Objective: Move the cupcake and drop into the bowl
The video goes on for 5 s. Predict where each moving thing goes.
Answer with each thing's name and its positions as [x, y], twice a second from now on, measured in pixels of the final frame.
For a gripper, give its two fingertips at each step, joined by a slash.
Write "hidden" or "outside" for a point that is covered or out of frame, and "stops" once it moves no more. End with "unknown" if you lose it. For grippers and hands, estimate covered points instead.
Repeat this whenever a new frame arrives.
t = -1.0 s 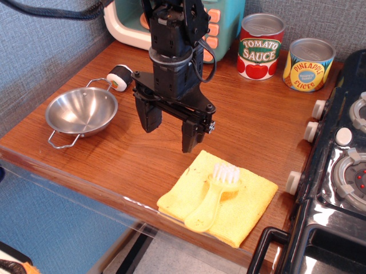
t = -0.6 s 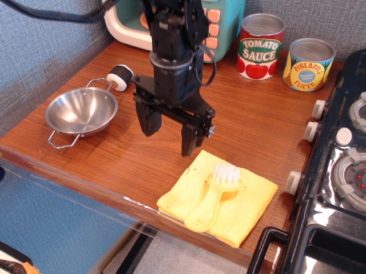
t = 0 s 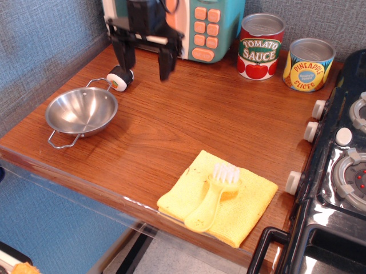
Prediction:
black and white sushi roll: [120, 78] [120, 78] [120, 78] [116, 79] [116, 79] [101, 38] [83, 61] [87, 77] [81, 115] [74, 117] [73, 117]
black robot gripper: [128, 70]/[164, 80] [103, 67]/[139, 73] [93, 73]/[128, 77] [97, 79]/[126, 83] [104, 82]/[127, 86] [88, 42]/[113, 41] [71, 65]/[98, 66] [70, 80]/[105, 83] [77, 91]/[116, 96] [102, 106]/[140, 117] [110, 115]/[148, 128]

